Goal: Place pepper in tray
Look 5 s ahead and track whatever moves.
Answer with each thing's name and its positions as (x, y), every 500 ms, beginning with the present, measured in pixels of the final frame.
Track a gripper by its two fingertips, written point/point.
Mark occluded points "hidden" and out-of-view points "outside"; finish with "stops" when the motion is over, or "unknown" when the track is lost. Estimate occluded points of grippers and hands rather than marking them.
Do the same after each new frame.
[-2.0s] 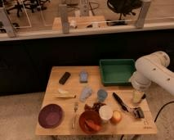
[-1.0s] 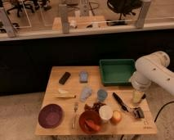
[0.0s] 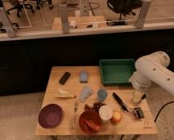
robot's right gripper: (135, 102)/(129, 83) (135, 102)/(129, 83) (135, 102)/(129, 83) (135, 102)/(129, 83) (135, 102)/(129, 83) (134, 103)/(129, 83) (129, 114)/(117, 93) (130, 119)/(118, 96) (126, 121)/(111, 99) (121, 129)/(106, 108) (119, 134)/(104, 113)

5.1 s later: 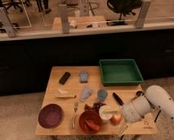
red pepper: (93, 125) (93, 125) (93, 125) (93, 125) (93, 125) (93, 125) (93, 126) (93, 124) (95, 117) (100, 106) (103, 105)
robot's right gripper: (118, 135)/(104, 114) (115, 138)/(99, 119) outside/(96, 122) outside/(94, 122) outside/(91, 123) (102, 138)/(92, 125) (99, 136)/(92, 127) (97, 132)/(93, 127) (95, 123)/(92, 118) (104, 112)/(102, 106) (105, 111)/(103, 105)

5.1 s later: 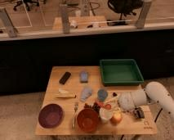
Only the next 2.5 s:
red pepper: (103, 105) (111, 97) (117, 90) (118, 80) (119, 77) (119, 77)
robot's right gripper: (106, 111)/(104, 105) (110, 103)/(110, 97) (119, 95)/(119, 90) (120, 85)/(121, 80) (120, 82)/(121, 77) (120, 81)/(121, 76)

